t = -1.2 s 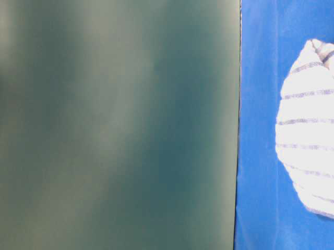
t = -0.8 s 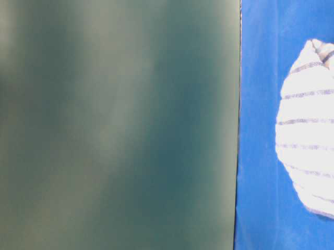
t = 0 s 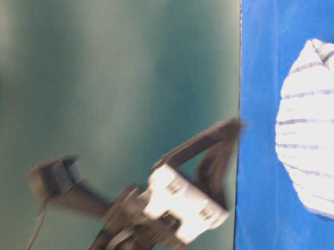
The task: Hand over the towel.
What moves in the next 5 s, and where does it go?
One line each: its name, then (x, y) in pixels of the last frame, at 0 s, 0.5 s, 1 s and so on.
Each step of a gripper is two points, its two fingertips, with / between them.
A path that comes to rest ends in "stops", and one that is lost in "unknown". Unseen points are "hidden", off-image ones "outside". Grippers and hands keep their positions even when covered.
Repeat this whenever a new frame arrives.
white towel with blue stripes: (311, 130) (315, 133) (315, 134) (190, 118) (139, 123) (136, 142) (134, 161) (133, 194) (132, 192) (124, 182) (119, 140)
left gripper: (244, 125)/(236, 120) (333, 119)/(333, 106) (333, 115)/(333, 111) (139, 131)/(136, 127) (58, 140)/(54, 137) (49, 146)/(46, 142) (41, 151)/(38, 147) (36, 157)/(34, 152) (31, 157)/(33, 153) (8, 160)/(25, 153) (13, 190)/(23, 185)
right gripper: outside outside outside outside outside outside (94, 146)/(102, 143) (119, 190)/(122, 182) (122, 191)/(124, 185) (117, 177)/(119, 172) (110, 128)/(113, 124)

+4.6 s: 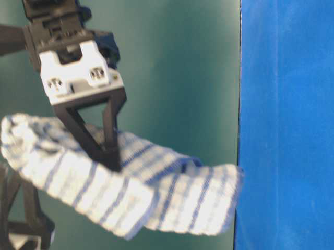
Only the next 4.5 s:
white towel with blue stripes: (121, 177) (118, 131) (119, 87) (252, 118) (297, 130) (293, 142) (303, 161) (304, 164) stops
left gripper: (0, 162)/(21, 154) (16, 196)/(24, 193) (31, 229)/(27, 230) (32, 228)/(28, 230) (33, 228)/(28, 230) (35, 228)/(30, 230) (38, 229)/(34, 231) (40, 238)/(35, 240) outside outside
right gripper: (115, 171)/(117, 167) (109, 117)/(112, 113) (109, 66)/(113, 63) (262, 102)/(261, 103) (311, 112)/(307, 117) (234, 106)/(229, 109) (83, 70)/(74, 69) (77, 47)/(67, 42) outside outside

